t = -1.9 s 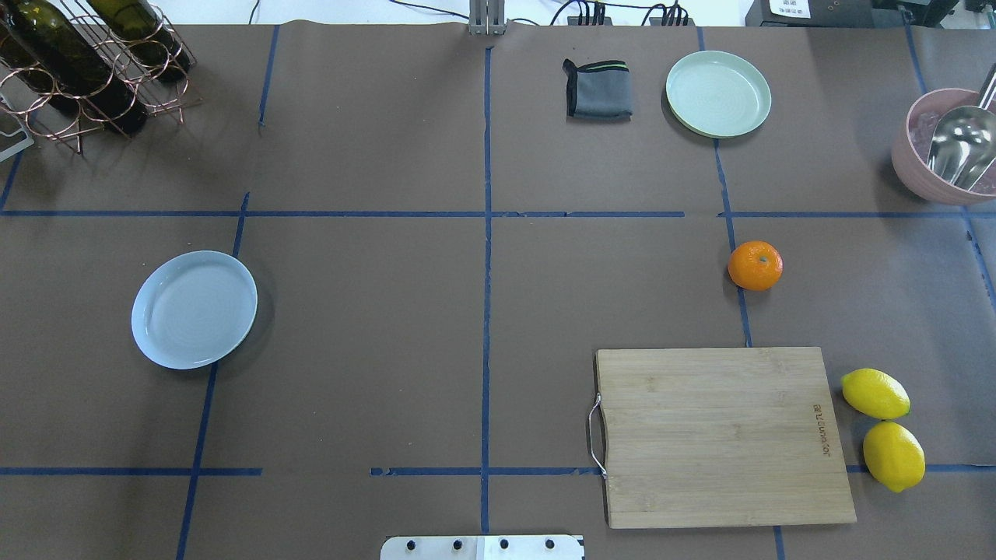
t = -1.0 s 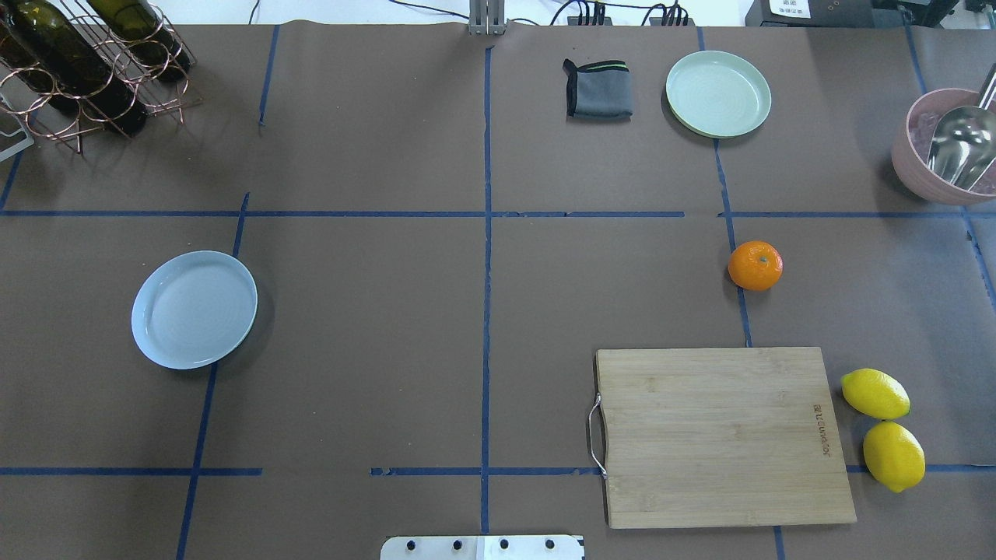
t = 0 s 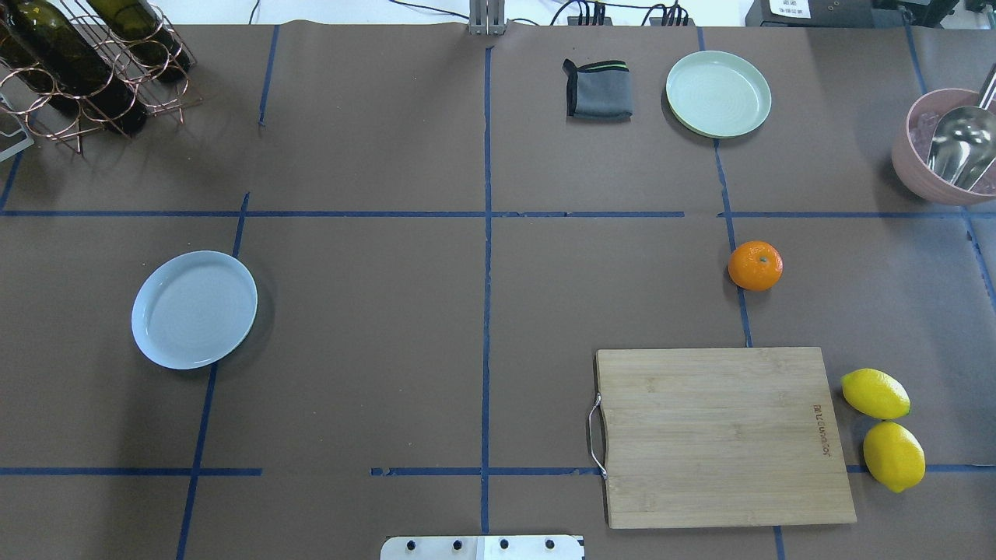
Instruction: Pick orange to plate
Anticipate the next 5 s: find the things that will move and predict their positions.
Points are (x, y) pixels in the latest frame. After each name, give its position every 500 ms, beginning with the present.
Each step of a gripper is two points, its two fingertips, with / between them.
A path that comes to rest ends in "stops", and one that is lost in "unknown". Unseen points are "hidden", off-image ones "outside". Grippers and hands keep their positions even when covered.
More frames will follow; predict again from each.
light blue plate: (195, 310) (195, 310) (195, 310) (195, 310) (195, 310) (195, 310) (212, 298) (277, 279) (408, 253) (457, 252) (479, 261)
robot's left gripper: outside outside (37, 274)/(82, 282) (115, 304)/(142, 303) (136, 308)/(162, 307) (152, 306)/(164, 306) (169, 299)/(170, 299) (235, 258)/(237, 258) (366, 240)/(367, 240) (420, 260)/(422, 260) (429, 261)/(430, 261)

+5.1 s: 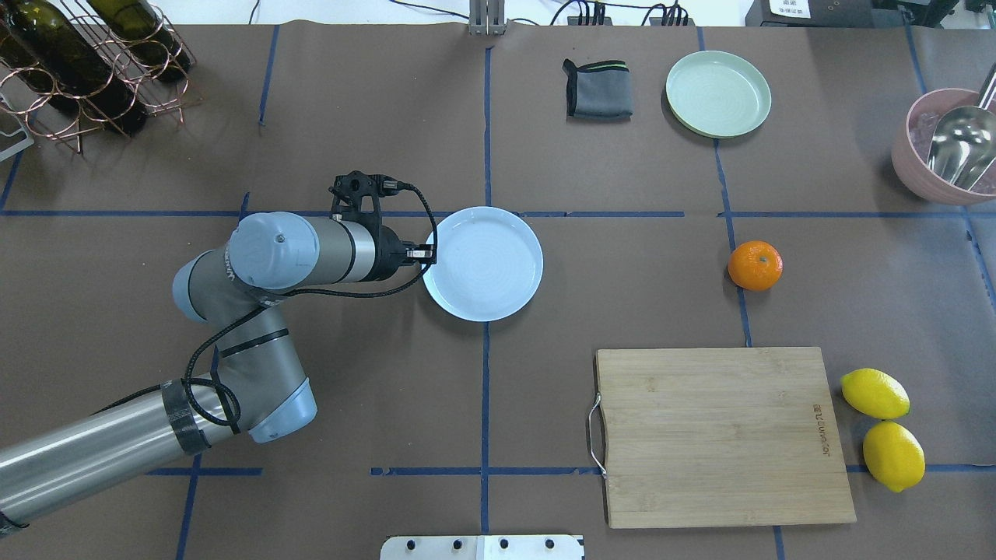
robot's left gripper: (430, 261)/(431, 261) (422, 264)/(448, 265) (381, 242)/(432, 250) (212, 184)/(264, 205) outside/(17, 203) outside outside outside stops
robot's right gripper: outside outside outside outside outside (988, 182)/outside (852, 204)/(902, 185) (760, 247)/(809, 228) (731, 263)/(781, 245) (732, 270)/(782, 251) (731, 278)/(781, 258)

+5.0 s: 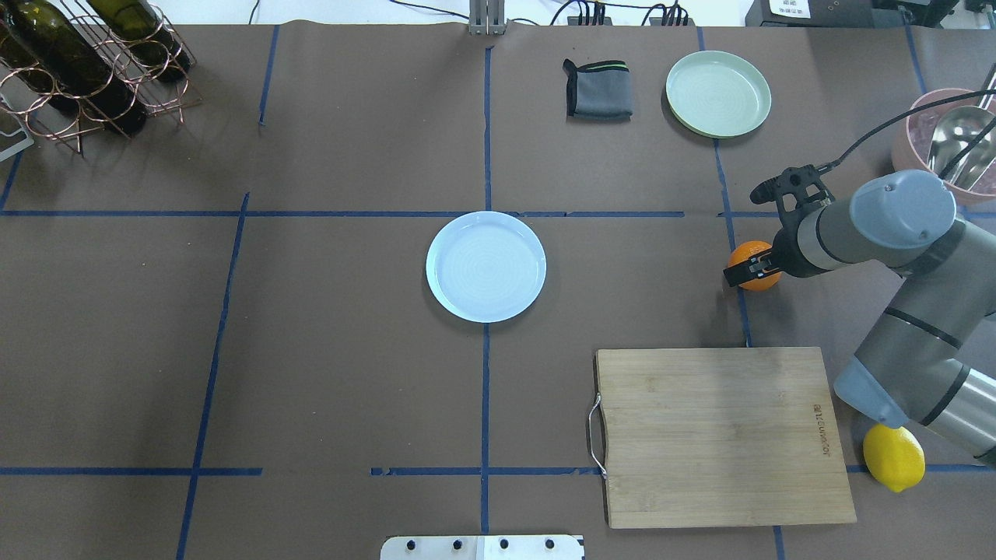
orange: (755, 266) (755, 266) (705, 258) (608, 253) (531, 255) (487, 264) stops
robot's right gripper: (732, 277)/(781, 257) (724, 275)/(764, 258) (681, 252)/(722, 237) (565, 250)/(612, 240) (484, 267)/(530, 261) (463, 267)/(508, 263) (462, 268)/(510, 263) (459, 261)/(514, 257) (535, 180)/(596, 173) (779, 109)/(839, 82) outside

